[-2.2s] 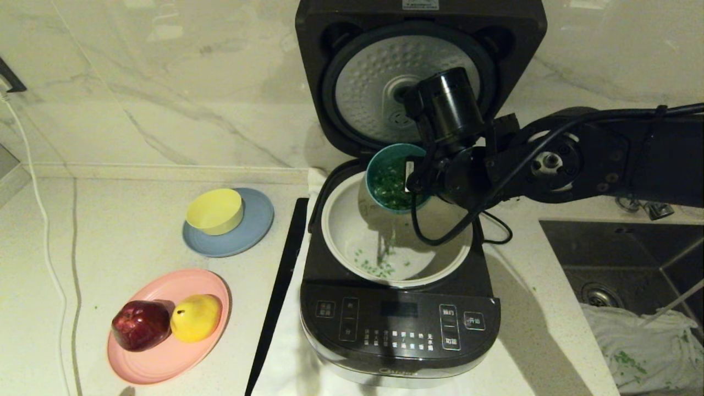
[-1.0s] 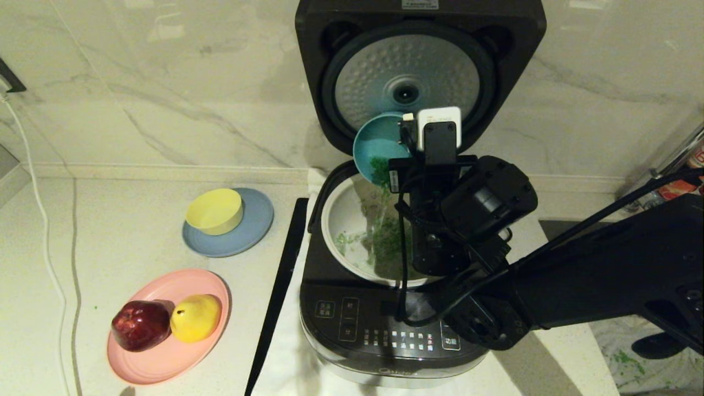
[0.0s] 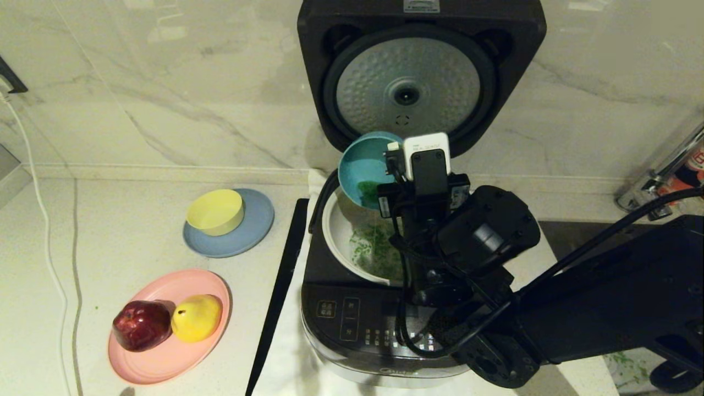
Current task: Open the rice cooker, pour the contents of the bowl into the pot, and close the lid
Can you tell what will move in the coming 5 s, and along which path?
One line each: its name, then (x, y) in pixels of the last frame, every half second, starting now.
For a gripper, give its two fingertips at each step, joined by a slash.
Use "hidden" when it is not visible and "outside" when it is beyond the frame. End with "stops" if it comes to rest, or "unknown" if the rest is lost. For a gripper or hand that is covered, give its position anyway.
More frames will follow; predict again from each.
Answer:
teal bowl: (375, 171) (380, 172) (386, 174) (392, 176) (406, 169) (450, 178) (561, 270) (629, 301) (662, 294) (687, 289) hidden
robot's right gripper: (405, 170)/(407, 170) (411, 167)/(413, 167) (422, 163)/(424, 162) (425, 163)/(427, 162) (436, 149)/(439, 149) (470, 155)/(472, 154) (576, 257)/(578, 257) (645, 307)/(647, 307) (667, 288)/(669, 289) outside outside

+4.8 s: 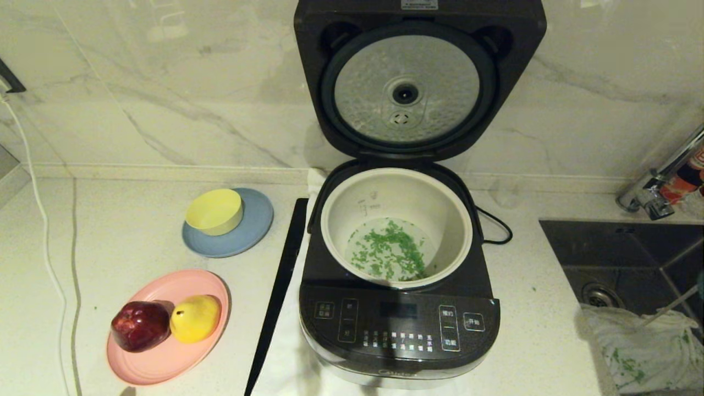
teal bowl: (703, 286) hidden hidden hidden (701, 291) (699, 292) (699, 292) (692, 287) (661, 280) (602, 273) (540, 238)
robot's right gripper: outside outside outside outside outside outside outside outside (677, 291)/(678, 292) (619, 282)/(621, 283) (556, 254)/(558, 254)

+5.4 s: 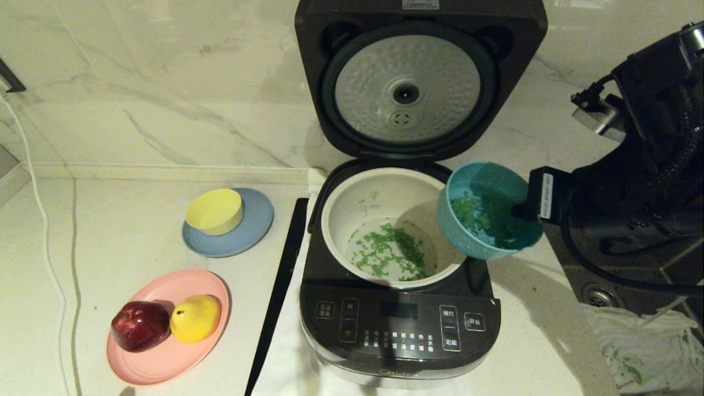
teal bowl: (491, 210) (450, 202) (409, 194) (392, 184) (400, 183) (400, 184) (394, 177) (387, 175) (383, 182) (386, 177) (385, 176)
robot's right gripper: (510, 213)/(512, 214) (451, 199)/(453, 199) (417, 196)/(419, 196) (419, 183)/(421, 183) (434, 179)/(435, 179) (432, 168)/(434, 168) (432, 148)/(433, 148) (416, 162)/(418, 162) (413, 165)/(415, 165) (417, 163)/(419, 162) (422, 154)/(424, 154)

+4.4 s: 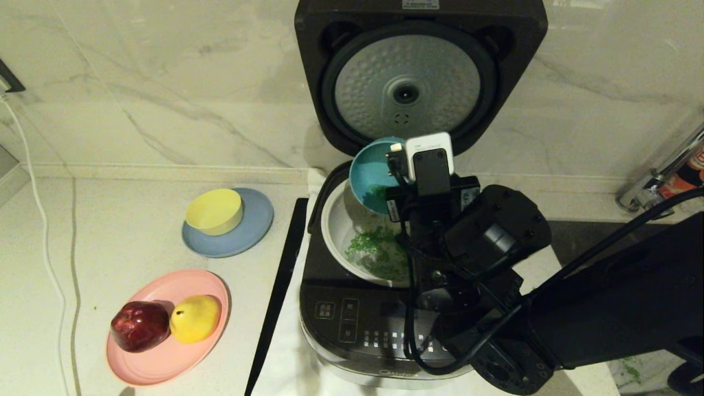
teal bowl: (386, 177) (385, 176) (389, 172) (391, 168) (390, 172) (392, 174) (389, 174) (389, 174) (389, 170) (389, 158) (390, 150)
robot's right gripper: (418, 160)/(420, 159) (425, 154)/(427, 154) (419, 156)/(421, 156) (420, 160)/(422, 160) (425, 145)/(427, 145) (419, 165)/(421, 165) (421, 154)/(423, 154) (419, 161)/(421, 160) (419, 153)/(421, 153) (421, 137)/(423, 136) (421, 130)/(423, 129)

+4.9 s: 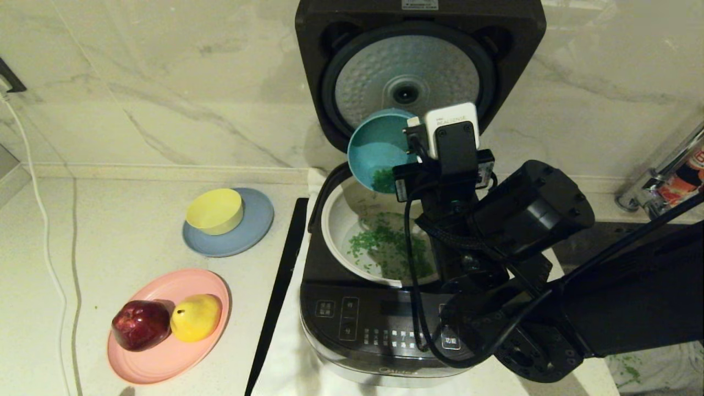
teal bowl: (388, 151) (394, 147) (398, 145) (395, 156) (392, 161) (399, 172) (433, 199) (533, 250) (650, 287) (687, 297) hidden
robot's right gripper: (420, 132)/(422, 132) (426, 127)/(428, 126) (429, 130)/(431, 129) (423, 142)/(425, 142) (420, 144)/(422, 144) (427, 151)/(429, 150) (448, 179)/(449, 179) (544, 234)/(546, 234) (667, 283)/(669, 284) outside outside

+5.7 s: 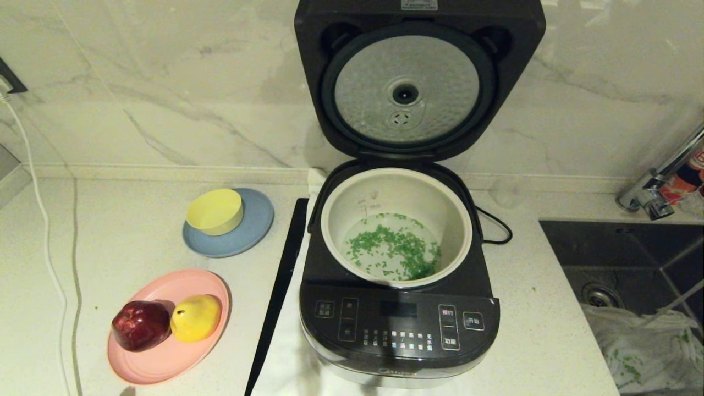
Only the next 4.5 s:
teal bowl: hidden hidden hidden (703, 292) (702, 287) (700, 287) (693, 295) (649, 271) (598, 219) (531, 173)
robot's right gripper: outside outside outside outside outside outside outside (667, 284)/(669, 285) (615, 223)/(617, 224) (545, 176)/(547, 176)

